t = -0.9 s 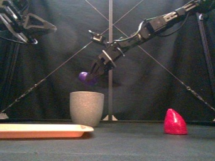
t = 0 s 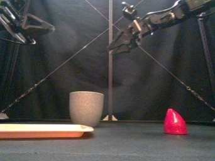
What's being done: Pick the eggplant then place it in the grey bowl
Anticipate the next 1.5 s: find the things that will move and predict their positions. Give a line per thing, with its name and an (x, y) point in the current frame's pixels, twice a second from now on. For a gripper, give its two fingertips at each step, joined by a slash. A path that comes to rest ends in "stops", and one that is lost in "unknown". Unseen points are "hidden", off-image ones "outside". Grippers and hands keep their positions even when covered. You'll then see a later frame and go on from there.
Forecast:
right gripper: (108, 48)/(111, 54) (151, 33)/(147, 42) (176, 26)/(169, 38) (177, 28)/(169, 40)

